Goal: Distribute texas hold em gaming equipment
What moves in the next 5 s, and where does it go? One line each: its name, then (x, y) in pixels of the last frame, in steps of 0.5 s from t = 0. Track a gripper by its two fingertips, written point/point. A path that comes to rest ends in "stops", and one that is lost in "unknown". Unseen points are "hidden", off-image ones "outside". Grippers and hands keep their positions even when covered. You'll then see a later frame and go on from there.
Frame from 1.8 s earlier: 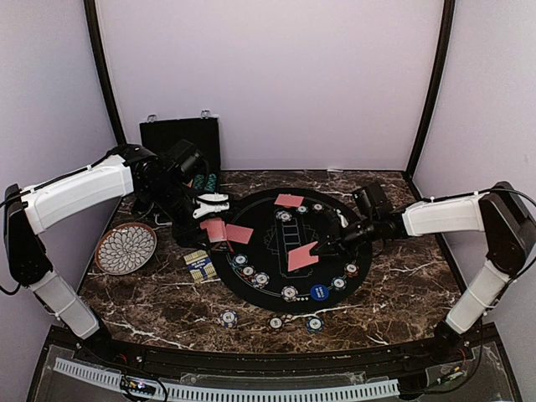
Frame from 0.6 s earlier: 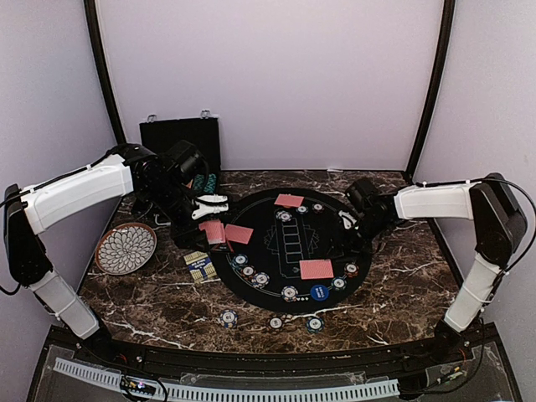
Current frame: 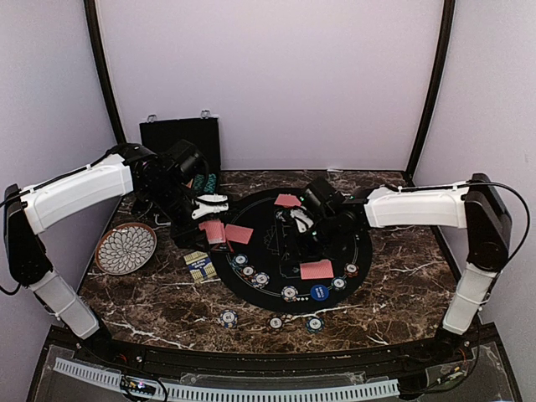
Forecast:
red-backed playing card: (212, 230) (212, 229) (212, 228) (212, 227) (213, 225) (214, 225) (215, 225) (217, 226) (218, 227) (220, 227) (232, 223)
right gripper: (286, 243)/(288, 260) (268, 268)/(272, 285) (280, 277)/(287, 290) (282, 266)/(290, 280) (263, 227)/(261, 247) (229, 223)/(236, 242) (218, 223)/(228, 241) (214, 225)/(221, 243) (215, 226)/(221, 242) (225, 225)/(232, 234) (241, 218)/(244, 223)

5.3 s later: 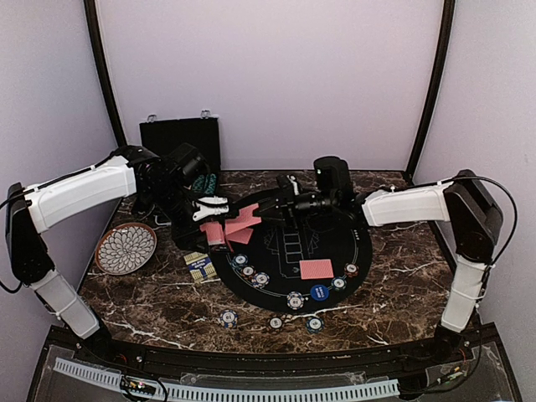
red-backed card deck: (213, 233) (210, 232) (209, 233) (209, 234) (209, 234) (210, 233) (215, 222) stops
red-backed playing card: (243, 219) (249, 211) (241, 215) (233, 222) (231, 226) stops
red-backed playing card: (213, 231) (210, 230) (209, 232) (209, 233) (209, 233) (210, 231) (215, 221) (215, 219) (216, 219) (219, 221) (222, 222)
left gripper: (208, 244)/(219, 224) (205, 243)/(216, 223) (204, 244)/(215, 224) (204, 245)/(215, 225) (204, 245)/(215, 225) (205, 244)/(216, 224) (210, 233)/(221, 213) stops
right gripper: (253, 212)/(254, 214) (258, 206)/(259, 208) (249, 211)/(251, 213) (239, 218)/(241, 221) (236, 215)/(242, 222) (236, 207)/(244, 218) (231, 214)/(244, 233) (223, 212)/(234, 230) (212, 215)/(224, 232) (208, 217)/(220, 232) (213, 217)/(226, 228)

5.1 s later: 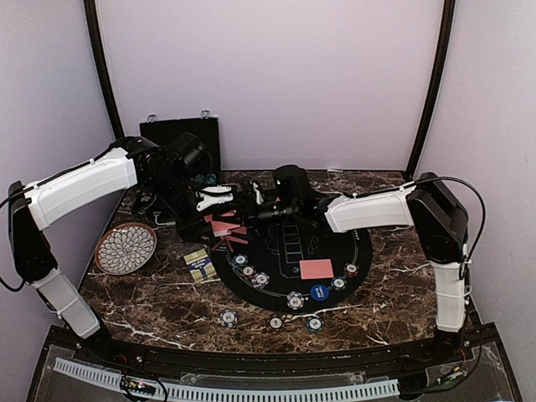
red-backed playing card: (222, 222) (224, 222) (224, 220) (240, 208) (278, 179) (282, 190) (285, 195) stops
right gripper: (214, 217)/(227, 228) (228, 212)/(237, 220) (231, 213)/(236, 218) (248, 205)/(249, 207) (286, 174)/(287, 177) (288, 185)/(290, 187) (291, 190)/(293, 193) (292, 188)/(297, 194) (289, 172)/(301, 183) (280, 184)/(293, 199) (254, 204)/(265, 220)

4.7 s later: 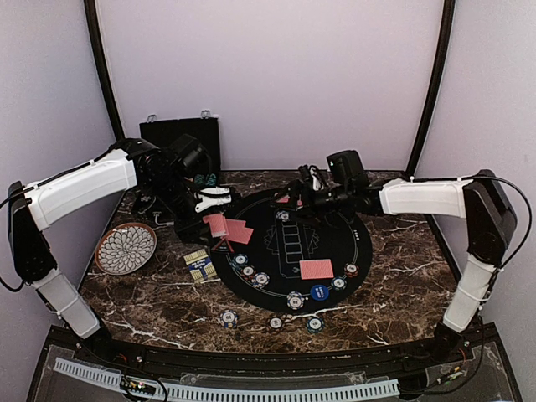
red-backed playing card: (215, 224) (216, 220) (217, 218) (217, 218) (218, 218) (218, 219) (220, 219) (222, 219) (224, 219) (224, 218) (234, 222)
right gripper: (275, 198)/(286, 214) (236, 209)/(247, 226) (226, 213)/(240, 233) (217, 215)/(231, 234) (213, 216)/(226, 236) (210, 217)/(222, 237) (213, 217)/(225, 232) (220, 215)/(231, 226) (226, 213)/(237, 219) (229, 213)/(234, 218) (241, 218)/(243, 221)

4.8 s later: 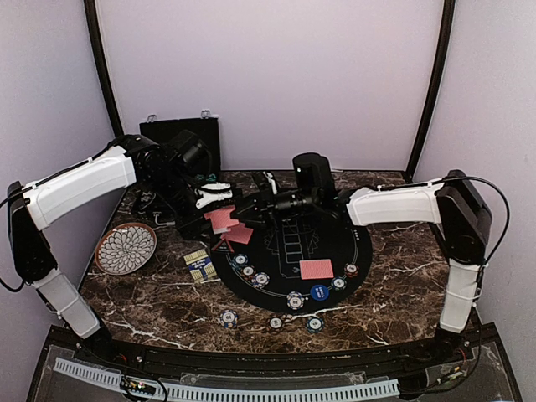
red-backed playing card: (224, 218) (255, 232) (286, 247) (318, 261) (321, 268) stops
right gripper: (230, 214)/(233, 217) (263, 227)/(265, 230) (296, 240)/(297, 243) (328, 253)/(329, 256) (332, 261)/(333, 264) (337, 239)/(335, 247) (314, 217)/(313, 227) (299, 212)/(299, 220) (283, 207)/(286, 214) (275, 198)/(282, 211) (235, 209)/(247, 226)

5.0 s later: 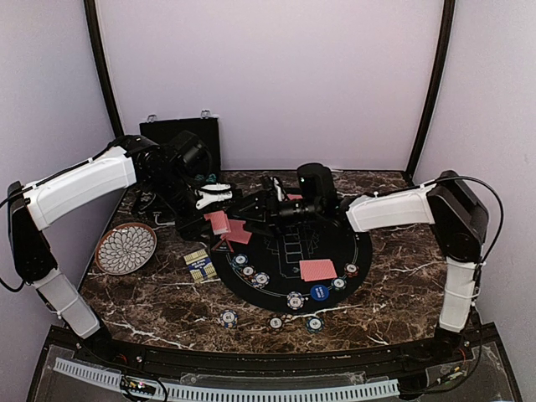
red-backed playing card: (218, 220) (218, 221) (218, 221) (219, 221) (221, 224) (223, 224) (223, 222) (223, 223) (224, 223) (246, 217) (287, 205)
right gripper: (231, 210)/(244, 228) (222, 216)/(234, 234) (214, 219)/(225, 238) (207, 222)/(214, 240) (213, 224)/(223, 239) (221, 220)/(232, 231) (228, 216)/(235, 223) (229, 218)/(234, 223) (229, 221)/(233, 224) (251, 214)/(254, 217) (292, 198)/(294, 201)

